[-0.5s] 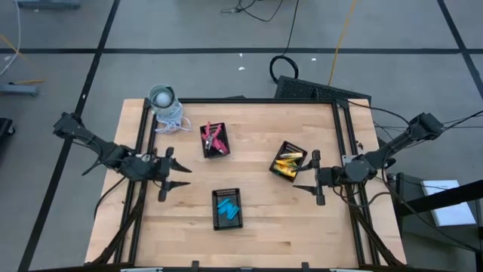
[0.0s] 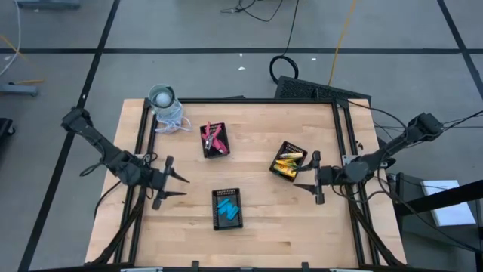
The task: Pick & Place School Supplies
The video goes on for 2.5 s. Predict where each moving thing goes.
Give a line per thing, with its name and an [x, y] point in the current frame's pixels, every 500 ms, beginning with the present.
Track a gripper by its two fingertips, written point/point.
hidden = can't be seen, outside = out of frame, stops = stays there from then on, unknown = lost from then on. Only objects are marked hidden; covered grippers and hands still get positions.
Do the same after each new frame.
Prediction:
robot's left gripper: [190, 183]/[187, 194] [188, 177]/[186, 189] [186, 173]/[184, 184] [186, 166]/[186, 176] [189, 158]/[189, 169] [192, 151]/[192, 162]
robot's right gripper: [293, 184]/[293, 171] [295, 183]/[294, 170] [296, 182]/[295, 170] [295, 172]/[296, 160] [294, 159]/[297, 147] [294, 150]/[298, 139]

